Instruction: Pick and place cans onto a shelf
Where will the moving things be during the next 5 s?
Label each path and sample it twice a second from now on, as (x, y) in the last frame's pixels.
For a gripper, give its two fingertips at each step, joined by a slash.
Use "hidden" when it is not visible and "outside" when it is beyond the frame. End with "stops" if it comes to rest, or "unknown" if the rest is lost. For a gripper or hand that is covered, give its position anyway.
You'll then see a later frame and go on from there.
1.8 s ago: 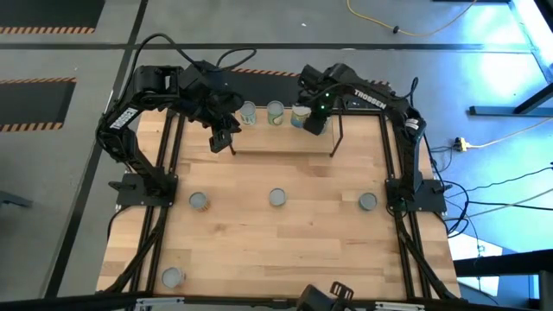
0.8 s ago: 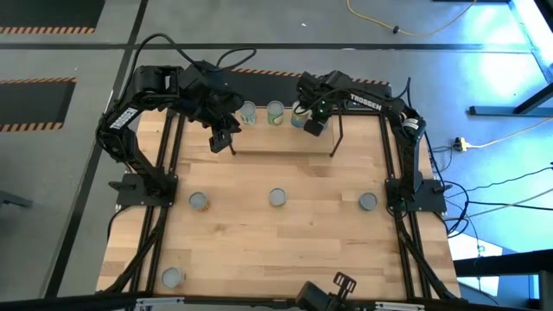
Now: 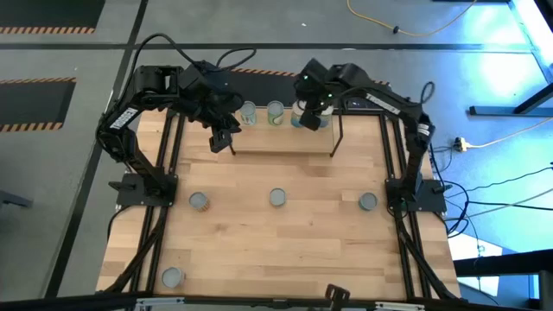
robot's left gripper: (240, 126)/(241, 131) (240, 132)/(241, 136) (240, 135)/(241, 139) (231, 145)/(233, 149) (188, 167)/(190, 169) (191, 181)/(195, 181) (202, 193)/(206, 194) (204, 203)/(208, 204) (203, 202)/(207, 203) (202, 203)/(206, 205) (203, 206)/(204, 207)
robot's right gripper: (308, 110)/(308, 110) (311, 106)/(311, 106) (331, 118)/(331, 117) (345, 119)/(345, 119) stops

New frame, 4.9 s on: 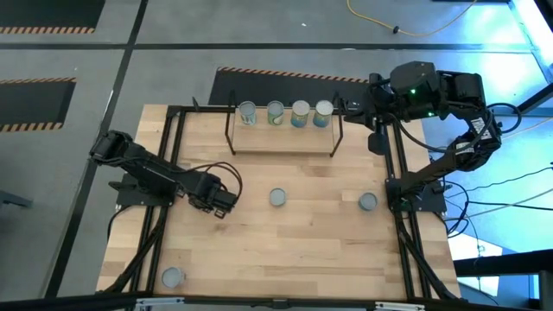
robot's left gripper: (202, 205)/(205, 207) (209, 208)/(209, 208) (224, 189)/(224, 189) (237, 150)/(237, 150) (250, 135)/(250, 135) (260, 140)/(260, 140) (271, 141)/(271, 141) (274, 137)/(274, 137) (273, 141)/(273, 141) (276, 139)/(277, 140) (277, 137)/(278, 140)

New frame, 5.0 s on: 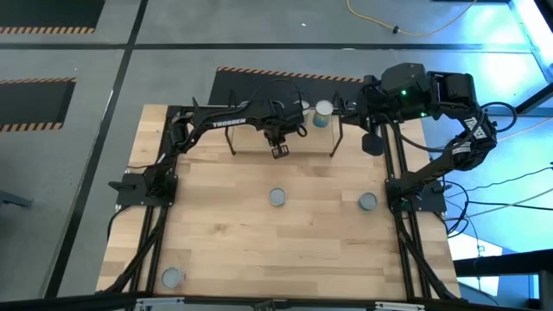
robot's left gripper: (277, 137)/(278, 140) (268, 142)/(269, 144) (259, 153)/(261, 154) (227, 185)/(229, 185) (199, 219)/(201, 220) (175, 255)/(177, 256) (176, 276)/(179, 277) (176, 281)/(181, 283) (177, 278)/(182, 280) (179, 283)/(184, 285) (177, 280)/(177, 280)

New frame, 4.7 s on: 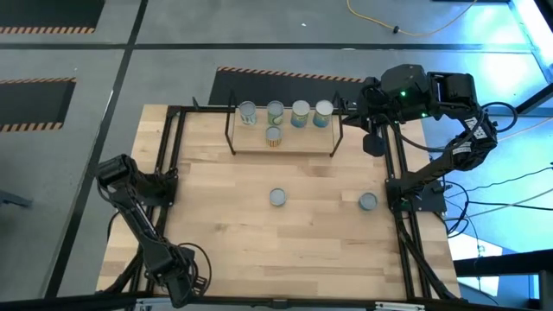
pale can with red marking: hidden hidden hidden (217, 177) (225, 148) (240, 127) (248, 128) (249, 130) (248, 132) stops
robot's left gripper: (178, 282)/(180, 283) (181, 275)/(181, 275) (180, 241)/(180, 241) (201, 200)/(201, 200) (217, 156)/(217, 156) (237, 127)/(237, 127) (249, 137)/(249, 137) (248, 138)/(248, 138) (250, 136)/(250, 136) (250, 139)/(250, 139) (248, 141)/(248, 141)

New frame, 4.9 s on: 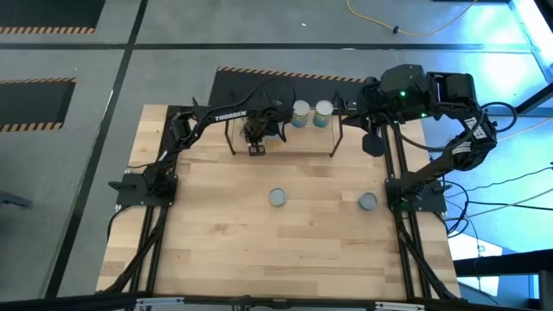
robot's left gripper: (249, 141)/(249, 141) (249, 141)/(249, 142) (248, 138)/(248, 141) (253, 133)/(253, 135) (268, 138)/(268, 141) (263, 161)/(264, 164) stops
robot's right gripper: (342, 124)/(342, 123) (342, 124)/(342, 123) (342, 124)/(342, 123) (342, 124)/(342, 123) (347, 129)/(347, 128) (361, 142)/(361, 141) (381, 172)/(381, 171) (380, 190)/(382, 187) (367, 201)/(369, 199) (366, 205)/(368, 204) (364, 209)/(366, 207)

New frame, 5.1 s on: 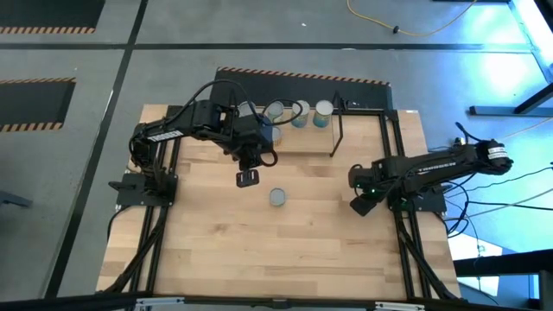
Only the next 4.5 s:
robot's left gripper: (260, 162)/(260, 165) (260, 162)/(260, 165) (260, 162)/(260, 165) (260, 162)/(260, 165) (260, 162)/(260, 165) (260, 162)/(260, 165) (258, 164)/(258, 167) (246, 151)/(246, 154) stops
robot's right gripper: (365, 208)/(367, 206) (363, 207)/(365, 205) (361, 203)/(362, 203) (361, 194)/(361, 194) (367, 176)/(367, 176) (336, 156)/(336, 156) (309, 142)/(309, 142) (300, 140)/(300, 140) (296, 146)/(296, 146) (295, 145)/(296, 144)

